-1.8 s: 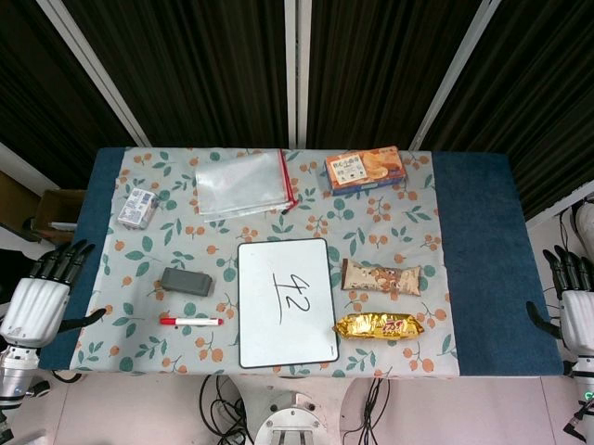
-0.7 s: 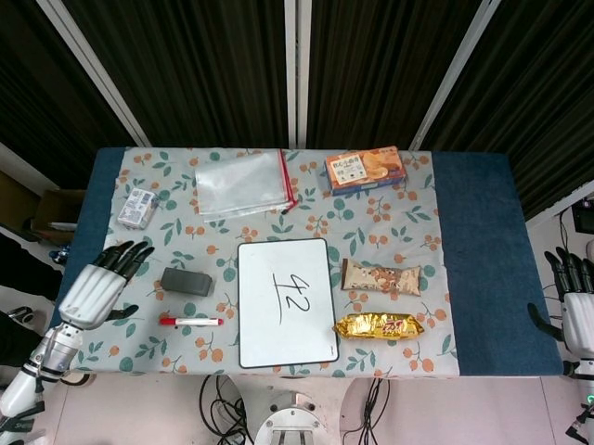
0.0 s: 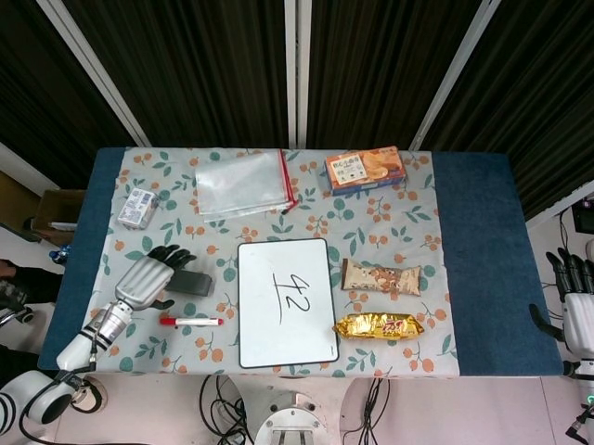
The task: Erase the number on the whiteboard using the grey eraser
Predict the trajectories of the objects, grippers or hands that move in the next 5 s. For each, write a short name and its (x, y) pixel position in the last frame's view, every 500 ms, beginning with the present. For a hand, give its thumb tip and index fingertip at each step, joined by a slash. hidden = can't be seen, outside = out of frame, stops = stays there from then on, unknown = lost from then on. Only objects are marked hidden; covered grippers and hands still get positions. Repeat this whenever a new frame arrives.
grey eraser: (187, 282) (187, 282) (187, 282) (186, 282) (186, 280) (203, 284) (237, 300) (271, 316) (280, 310) (279, 292) (274, 264)
left robot hand: (174, 302)/(196, 258) (183, 291)/(200, 263) (182, 292)/(196, 267) (181, 292)/(193, 270) (182, 291)/(193, 268) (197, 295)/(209, 272) (229, 310)/(244, 287) (261, 325)/(280, 302) (271, 319)/(290, 297) (272, 301)/(288, 279) (269, 275)/(282, 251)
right robot hand: (532, 305)/(548, 253) (533, 304)/(548, 253) (532, 304)/(546, 252) (531, 303)/(544, 252) (529, 303)/(543, 252) (530, 302)/(544, 250) (533, 301)/(548, 249) (539, 300)/(555, 248) (545, 299)/(563, 247) stops

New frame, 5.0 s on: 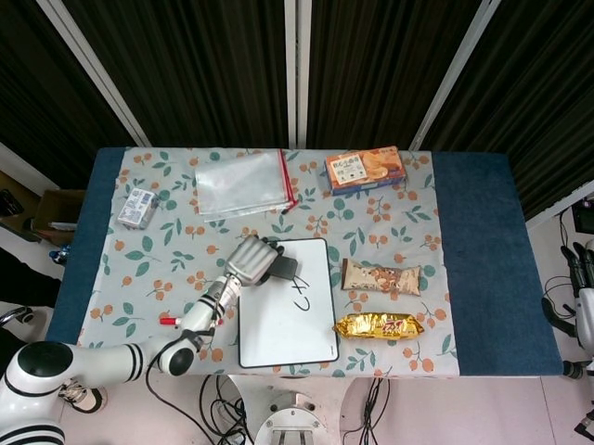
grey eraser: (274, 264) (282, 268) (289, 277) (294, 298) (295, 314) (297, 303) (292, 278) (266, 248) (232, 239) (193, 265) (188, 275)
left robot hand: (269, 275)/(282, 251) (277, 278)/(290, 255) (283, 287)/(297, 263) (286, 307)/(304, 284) (287, 324)/(306, 301) (289, 313)/(308, 289) (286, 288)/(302, 264) (261, 259)/(274, 233) (229, 252)/(238, 226) (191, 278)/(200, 252) (185, 287)/(196, 262)
right robot hand: (544, 299)/(562, 247) (544, 299)/(563, 246) (544, 299)/(562, 246) (543, 299)/(560, 247) (542, 299)/(560, 247) (545, 297)/(563, 245) (542, 298)/(559, 245) (541, 300)/(559, 247) (536, 299)/(552, 246) (531, 299)/(545, 246) (533, 299)/(547, 246)

